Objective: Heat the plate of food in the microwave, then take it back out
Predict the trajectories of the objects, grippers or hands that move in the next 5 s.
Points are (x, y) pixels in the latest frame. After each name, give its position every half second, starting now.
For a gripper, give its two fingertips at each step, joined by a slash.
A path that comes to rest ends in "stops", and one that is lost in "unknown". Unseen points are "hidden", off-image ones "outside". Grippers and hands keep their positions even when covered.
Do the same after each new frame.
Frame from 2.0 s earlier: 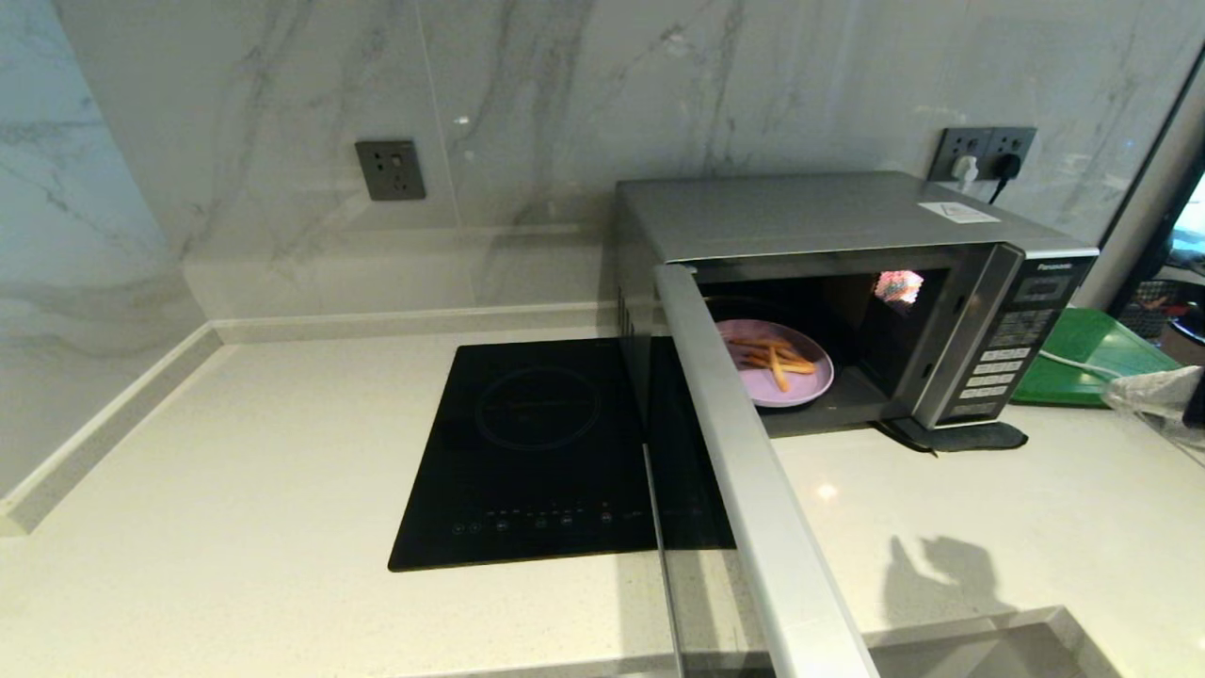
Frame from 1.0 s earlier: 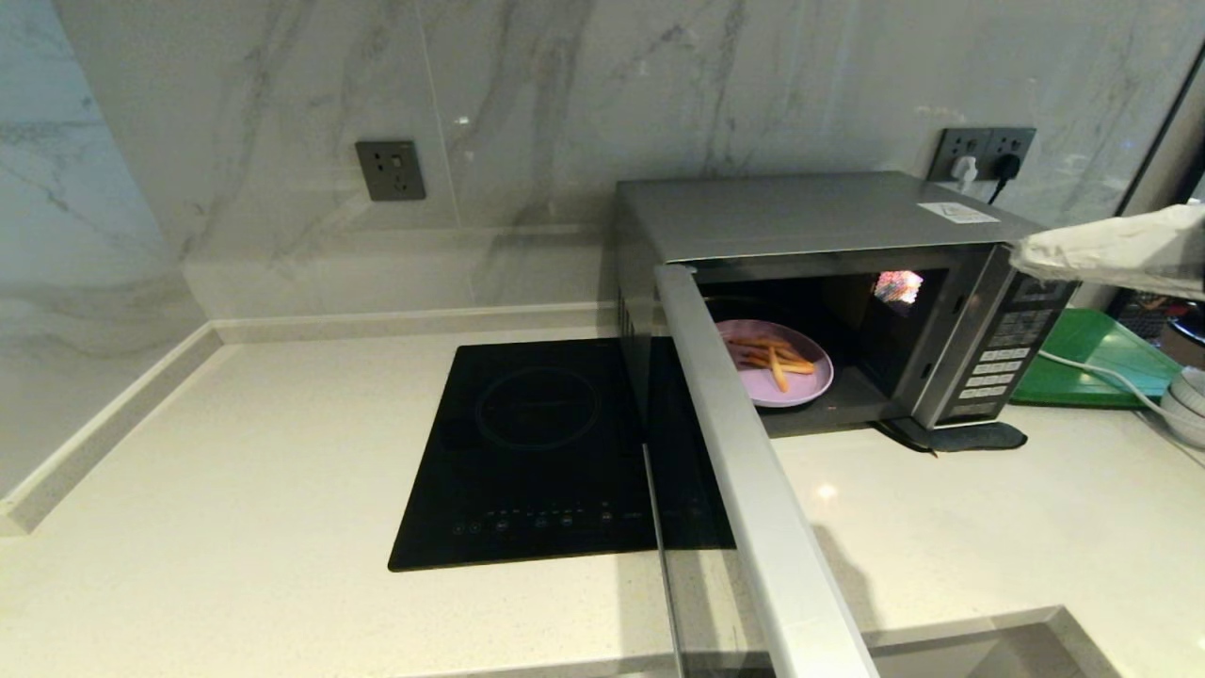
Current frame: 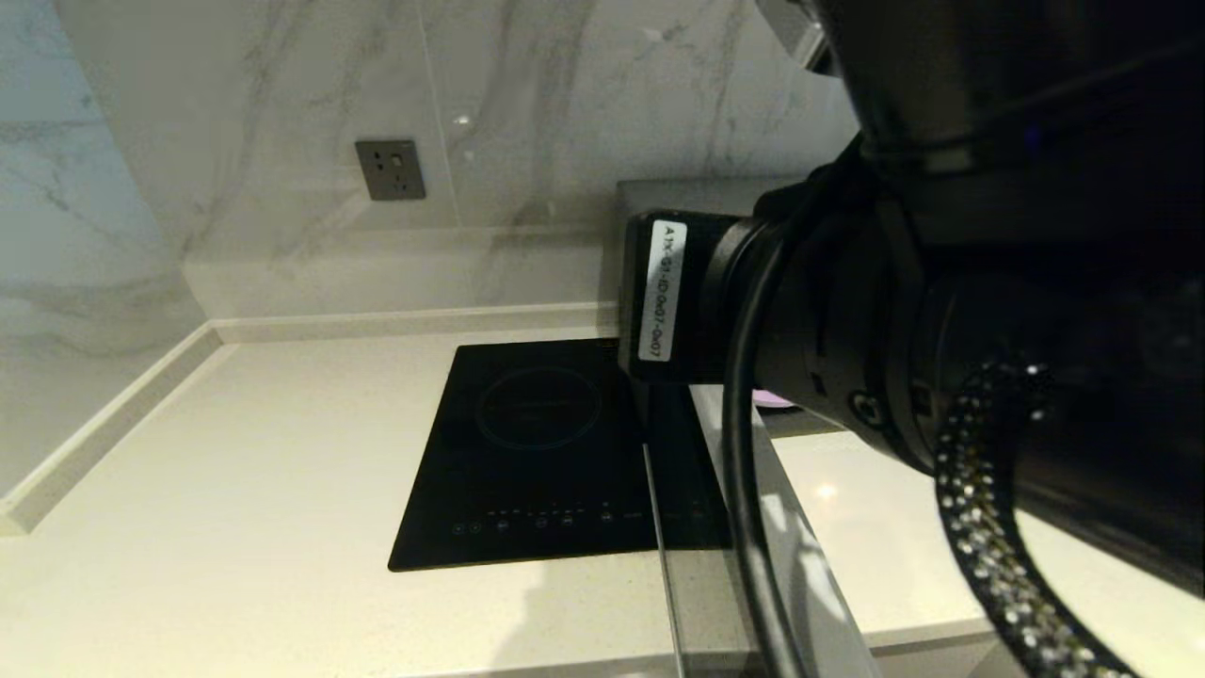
silver-framed glass microwave door: (730, 524) (730, 524) (730, 524) (773, 524) (842, 510) (878, 474) (883, 439) (875, 409) (862, 388) (847, 369) (835, 355)
robot's right gripper: (660, 282)/(664, 282) (666, 402)/(671, 402) (647, 480)/(651, 480) (688, 513)/(692, 513) (792, 476)/(796, 476) (913, 449)/(916, 450) (970, 417)/(974, 418) (974, 375)/(977, 376) (953, 336)/(956, 338) (926, 311)/(928, 312) (908, 285)/(910, 286)

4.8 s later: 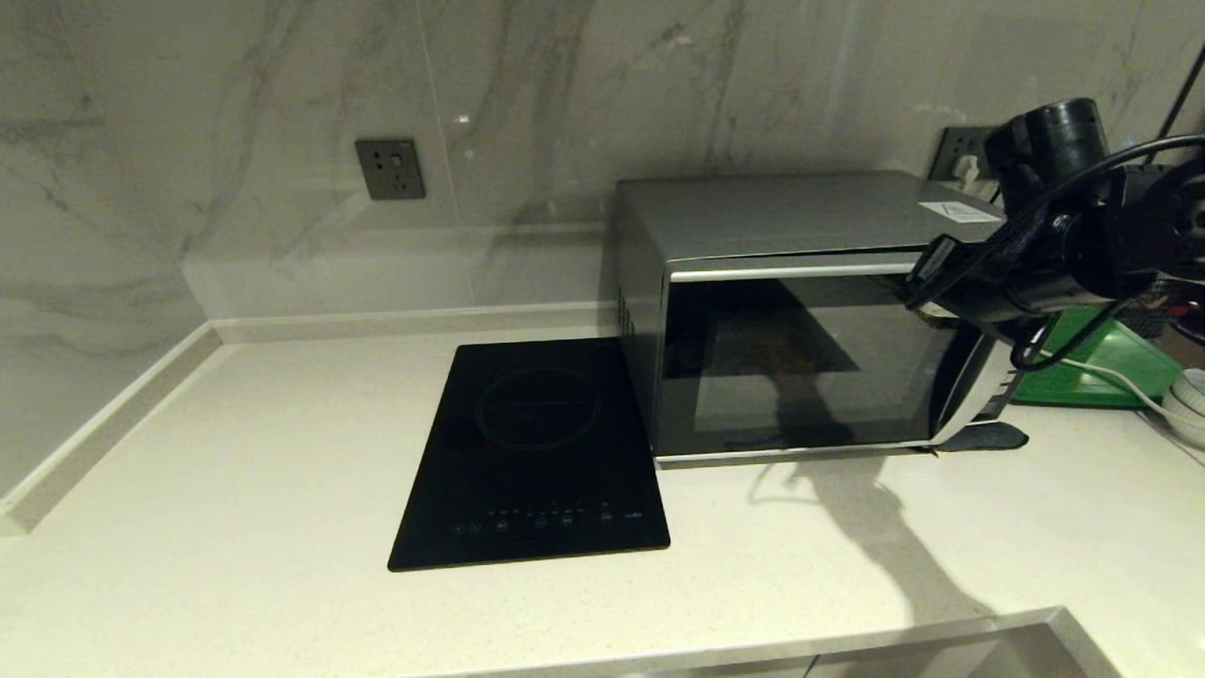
robot's right gripper: (913, 296)/(915, 297) (900, 279)/(902, 280) (937, 285)/(939, 287) (1083, 303)/(1085, 305) (1057, 311)/(1058, 313) (1011, 378)/(1012, 380) (1020, 432)/(1021, 434) (992, 426)/(993, 428) (969, 409)/(970, 410) (968, 397)/(969, 398) (968, 399)/(969, 400)

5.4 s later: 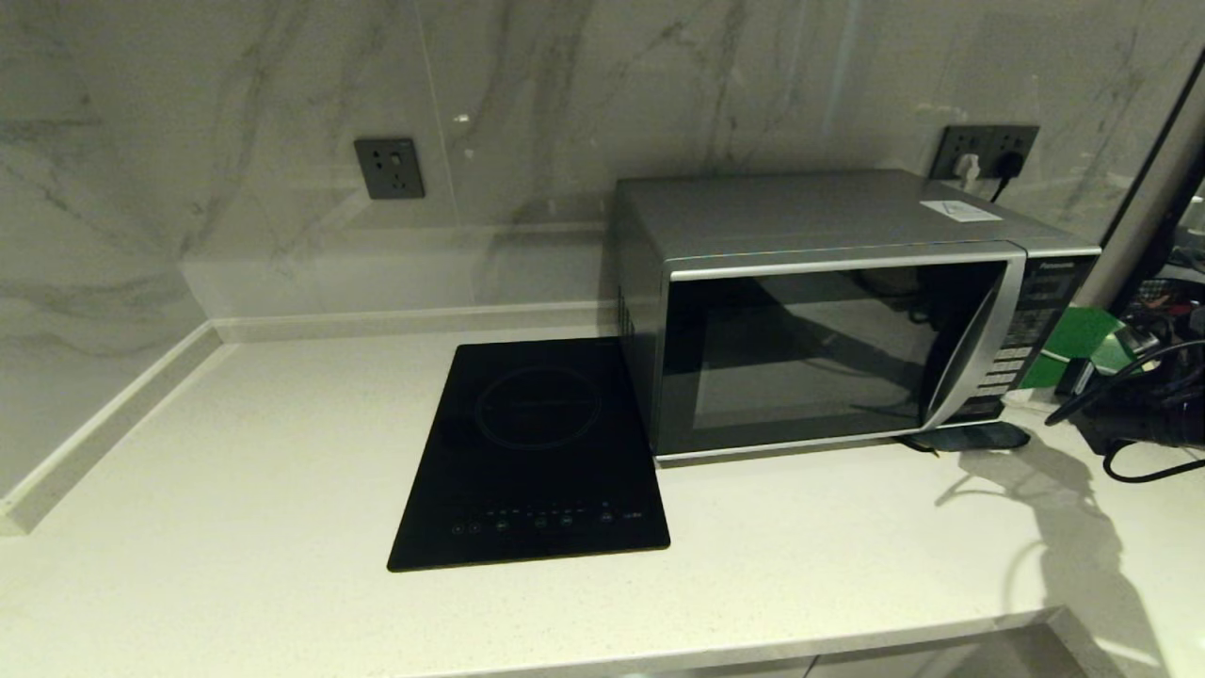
robot's right gripper: (990, 388)/(991, 389) (1046, 354)/(1048, 355) outside (1142, 419)/(1142, 419) outside outside outside stops

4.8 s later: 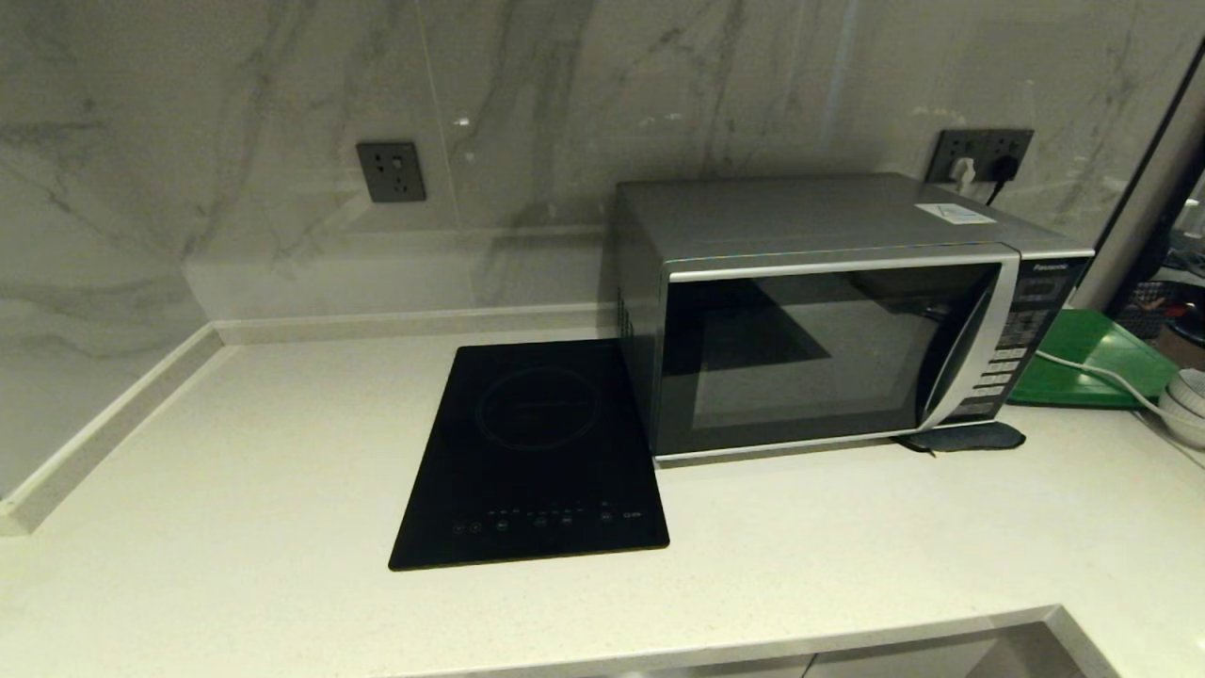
robot's right gripper: outside outside outside outside outside outside outside outside outside (1192, 332)/outside (1051, 345)/(1180, 377)

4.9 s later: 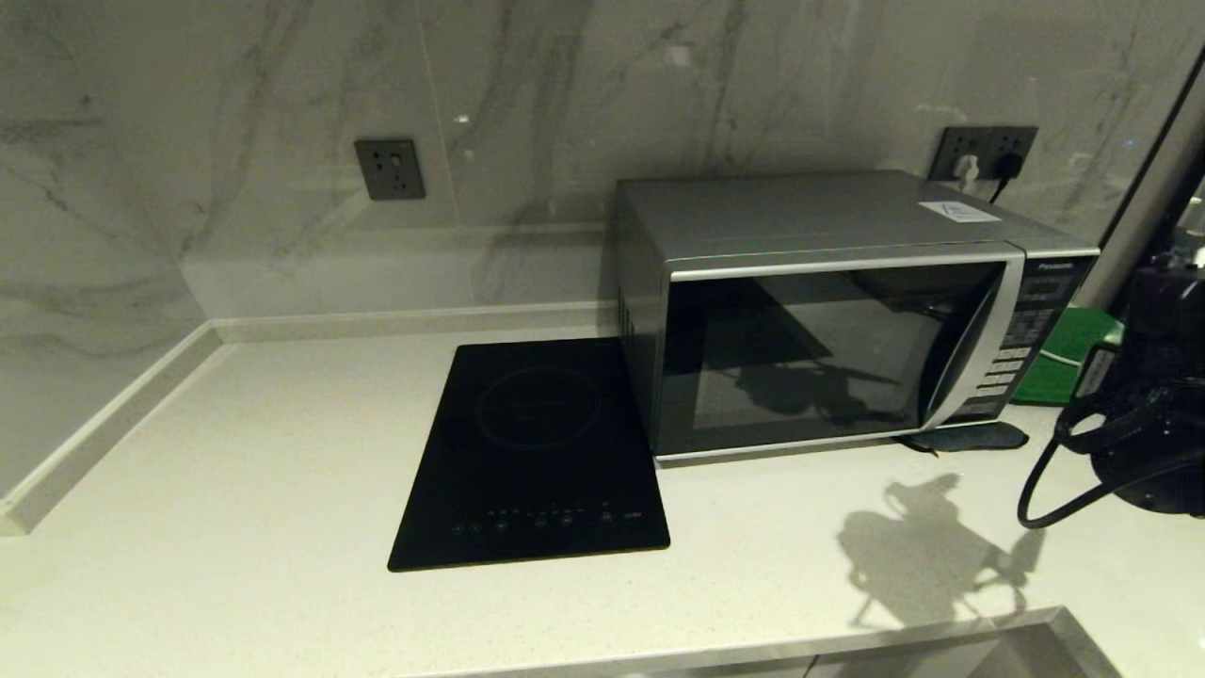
robot's right gripper: (1090, 340)/outside (992, 367)/(1114, 393) (936, 371)/(1048, 392) (909, 359)/(1007, 380) (927, 363)/(1021, 384) (931, 358)/(1021, 381) (936, 359)/(1024, 382) (949, 357)/(1025, 378) (972, 366)/(999, 373) (986, 371)/(996, 373) (973, 370)/(990, 375)

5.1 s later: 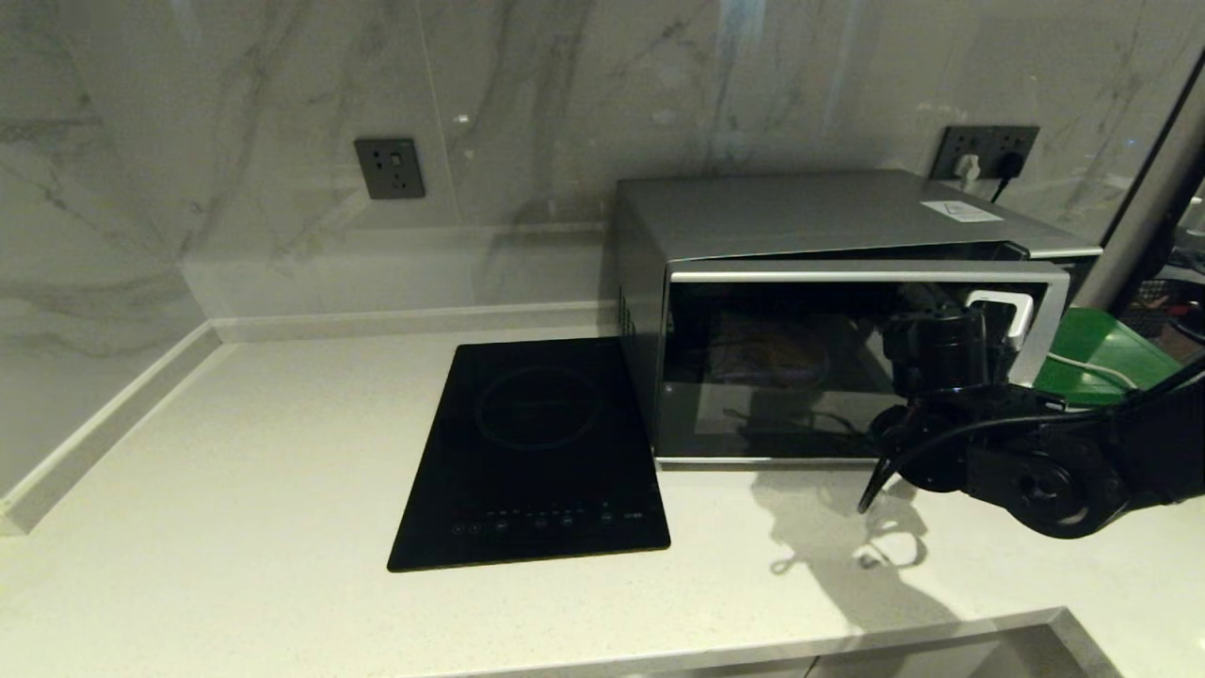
robot's right gripper: (967, 369)/(996, 376) (965, 323)/(1058, 341) (1123, 202)/outside (1172, 167)/(1176, 166) (1056, 226)/(1059, 226) (1009, 207)/(1012, 207) (1011, 249)/(1014, 250) (1076, 260)/(1079, 260) outside outside (1144, 270)/(1147, 272)

